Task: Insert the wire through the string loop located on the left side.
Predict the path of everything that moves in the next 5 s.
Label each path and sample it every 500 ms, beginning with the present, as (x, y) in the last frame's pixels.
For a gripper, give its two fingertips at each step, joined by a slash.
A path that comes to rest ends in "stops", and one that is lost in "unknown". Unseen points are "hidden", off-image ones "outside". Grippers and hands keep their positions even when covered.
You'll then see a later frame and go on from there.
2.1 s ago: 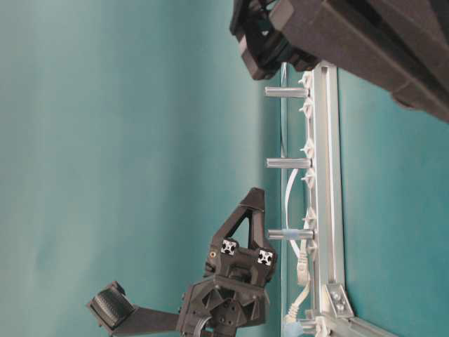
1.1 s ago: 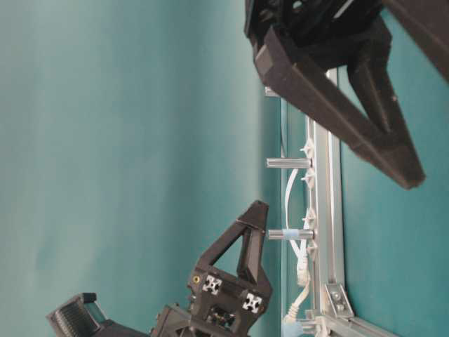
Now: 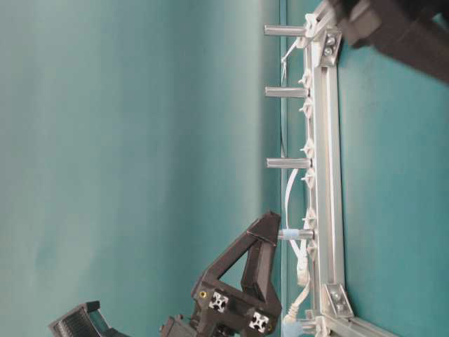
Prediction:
black USB cable: hidden hidden hidden hidden hidden hidden hidden hidden hidden (436, 161) (426, 159)
left gripper: (270, 213)/(276, 215) (281, 216)/(290, 218) (276, 223)/(295, 220) (277, 223)/(295, 220) (278, 223)/(297, 220) (279, 223)/(300, 220) (281, 223)/(302, 220) (287, 226)/(309, 223) (288, 225)/(310, 223) (289, 225)/(311, 223) (292, 227)/(314, 226)
right gripper: outside outside outside outside outside outside outside (448, 142)/(448, 140) (446, 139)/(448, 137) (433, 168)/(444, 165) (421, 179)/(434, 175)

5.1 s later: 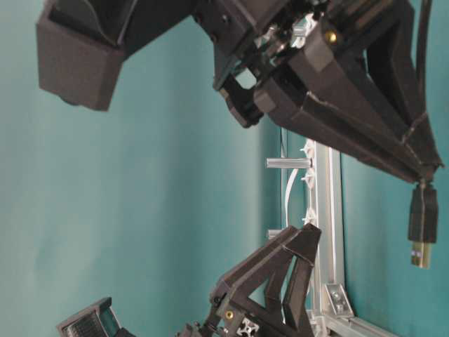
black USB cable: (423, 158) (436, 175) (438, 179) (439, 198) (441, 244) (443, 290) (444, 323) hidden hidden hidden hidden
right gripper: (418, 180)/(432, 176) (430, 196)/(444, 192) (432, 199)/(446, 195) (433, 214)/(447, 211) (436, 253)/(448, 250) (438, 291)/(448, 290) (437, 328)/(448, 328) (440, 336)/(448, 336) (436, 336)/(448, 336) stops

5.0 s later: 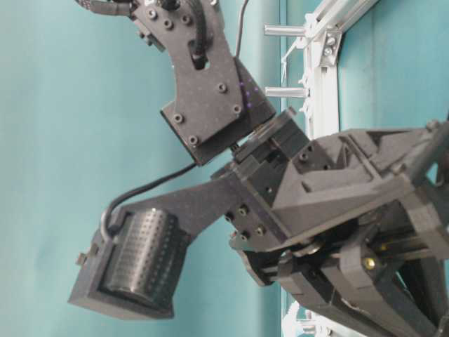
black USB cable: hidden hidden hidden (446, 168) (446, 168) (443, 168) (441, 173) (442, 204) (433, 263) (424, 274) hidden
right gripper: (436, 336)/(448, 336) (436, 336)/(448, 336) (436, 336)/(448, 336) (433, 336)/(447, 336) (431, 336)/(446, 336) (430, 336)/(446, 336) (426, 336)/(446, 336) (410, 336)/(448, 336) (403, 336)/(448, 336) stops

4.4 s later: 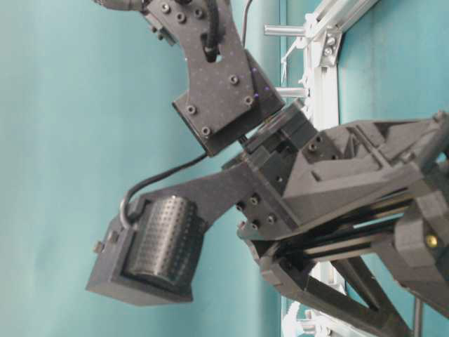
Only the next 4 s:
right gripper: (405, 336)/(448, 336) (405, 336)/(448, 336) (405, 336)/(448, 336) (405, 336)/(448, 336) (405, 336)/(448, 336) (371, 330)/(425, 334) (312, 318)/(384, 329) (275, 316)/(334, 334) (258, 296)/(308, 324)

